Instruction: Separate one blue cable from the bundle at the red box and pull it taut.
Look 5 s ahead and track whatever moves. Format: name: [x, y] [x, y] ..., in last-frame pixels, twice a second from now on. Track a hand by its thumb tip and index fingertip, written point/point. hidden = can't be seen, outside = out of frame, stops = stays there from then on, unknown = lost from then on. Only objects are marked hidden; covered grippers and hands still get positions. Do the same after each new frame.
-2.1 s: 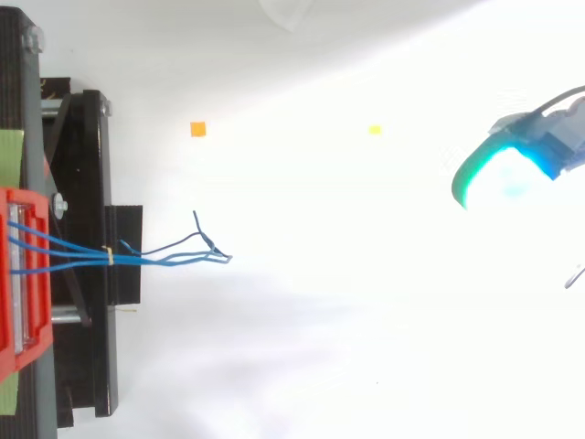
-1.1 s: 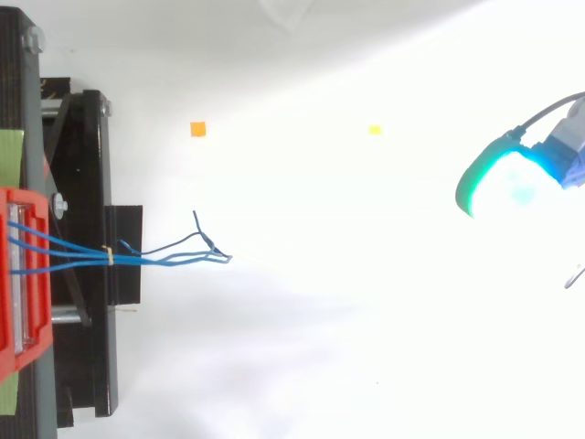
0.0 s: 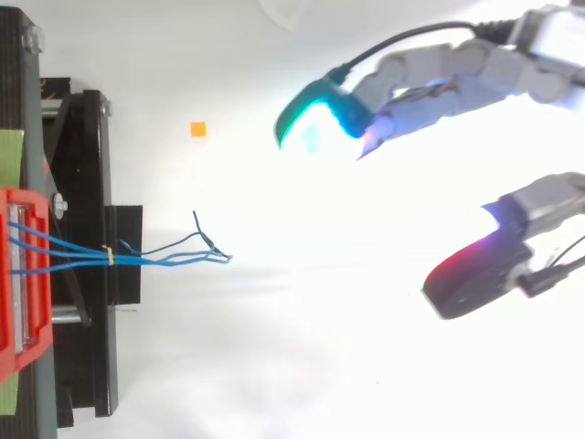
robot hand with glowing fingertips: [422, 277]/[294, 165] [350, 277]/[247, 143] [291, 280]/[204, 152] [263, 288]/[179, 166] [201, 317]/[122, 207] [181, 355]/[98, 256] [186, 382]/[97, 304] [187, 373]/[95, 298] [187, 363]/[96, 296] [187, 362]/[97, 304] [186, 343]/[98, 288]

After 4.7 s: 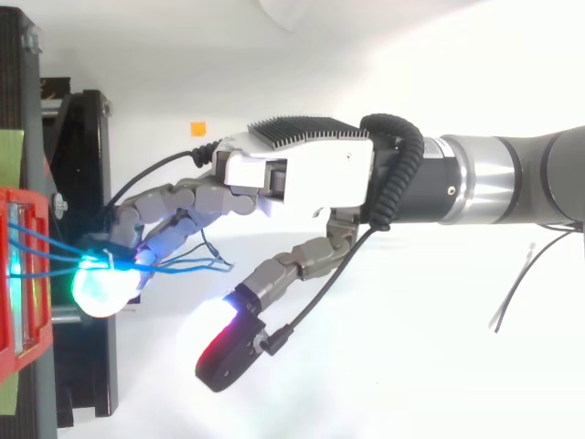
blue cable: [129, 261] [126, 245] [129, 253] [132, 260] [135, 268] [141, 266] [144, 262] [154, 264] stops
blue cable: [127, 265] [127, 263] [129, 267] [130, 270] [132, 273] [135, 272] [137, 270] [139, 272] [139, 276] [139, 279] [138, 281]
blue cable: [120, 268] [120, 267] [121, 271] [122, 276] [122, 280] [124, 276] [125, 275] [127, 294] [127, 298] [127, 302] [127, 304]
robot hand with glowing fingertips: [187, 363]/[97, 309] [186, 329]/[99, 273] [192, 329]/[102, 284] [198, 329]/[105, 295] [204, 328]/[108, 305] [194, 323]/[121, 305] [180, 303]/[128, 304] [187, 309]/[130, 304] [192, 314]/[140, 308] [196, 320]/[151, 312] [197, 324]/[159, 314]

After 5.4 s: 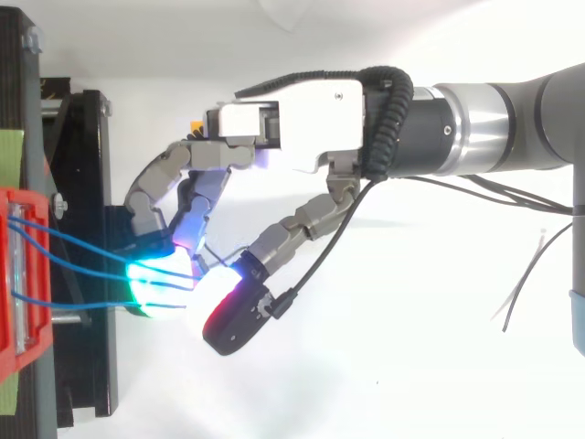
blue cable: [152, 263] [149, 245] [150, 251] [149, 258] [148, 269] [147, 286] [148, 283] [152, 278] [156, 278] [156, 278] [165, 277]
blue cable: [137, 279] [135, 259] [136, 265] [136, 273] [135, 284] [133, 304] [133, 303] [137, 303] [140, 306] [140, 306] [146, 313]
blue cable: [127, 304] [127, 294] [127, 296] [127, 301] [126, 311] [124, 328] [124, 330] stops
robot hand with glowing fingertips: [194, 327]/[164, 312] [182, 305]/[153, 288] [186, 317]/[152, 293] [182, 323]/[149, 303] [177, 332]/[146, 316] [180, 352]/[154, 338] [175, 342]/[160, 336] [187, 358]/[161, 333] [174, 343]/[165, 336] [165, 334]/[163, 333] [202, 367]/[175, 333]

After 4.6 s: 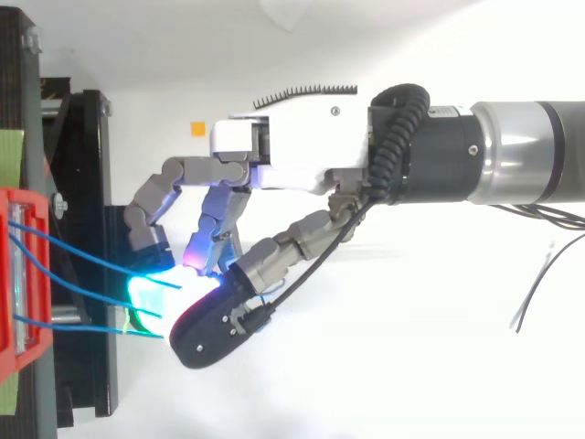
blue cable: [156, 277] [167, 277] [169, 273] [169, 277] [168, 272] [169, 266] [170, 237] [170, 210] [169, 189] [169, 169] [170, 159]
blue cable: [140, 306] [148, 315] [152, 315] [148, 320] [136, 327] [128, 329] [129, 323] [131, 318] stops
robot hand with glowing fingertips: [167, 337]/[163, 331] [211, 374]/[178, 333] [180, 341]/[167, 332] [192, 350]/[164, 333] [175, 326]/[157, 335] [165, 321]/[154, 338] [165, 303]/[153, 311] [167, 280]/[155, 283] [173, 240]/[164, 250] [182, 192]/[172, 214] [176, 166]/[169, 189]

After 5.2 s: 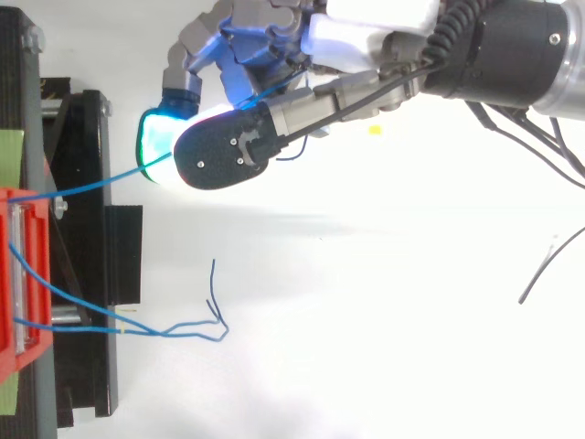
blue cable: [170, 155] [169, 157] [169, 162] [169, 170] [169, 185] [170, 195] [171, 207] [174, 219] stops
robot hand with glowing fingertips: [173, 158]/[166, 179] [169, 147]/[168, 183] [176, 180]/[163, 188] [172, 172]/[161, 198] [167, 192]/[165, 214] [171, 203]/[169, 225] [175, 216]/[173, 237] [179, 232]/[178, 251] [180, 233]/[178, 253] [181, 235]/[178, 253] [183, 238]/[179, 252]

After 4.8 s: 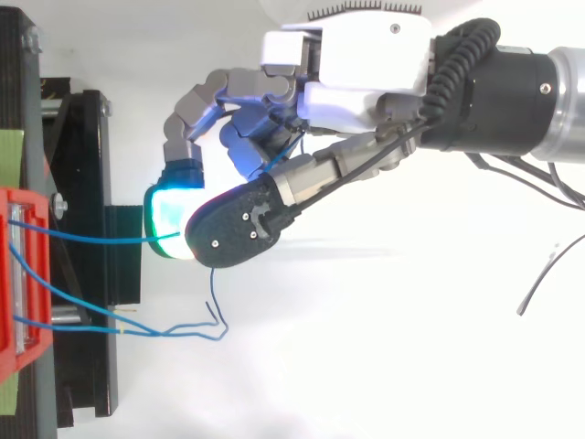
blue cable: [175, 222] [175, 221] [189, 235] [203, 249] [221, 258] [239, 246] stops
robot hand with glowing fingertips: [183, 237]/[178, 252] [183, 241]/[179, 252] [212, 256]/[209, 262] [241, 271]/[239, 273] [281, 280]/[278, 279] [329, 265]/[318, 267] [336, 264]/[323, 265] stops

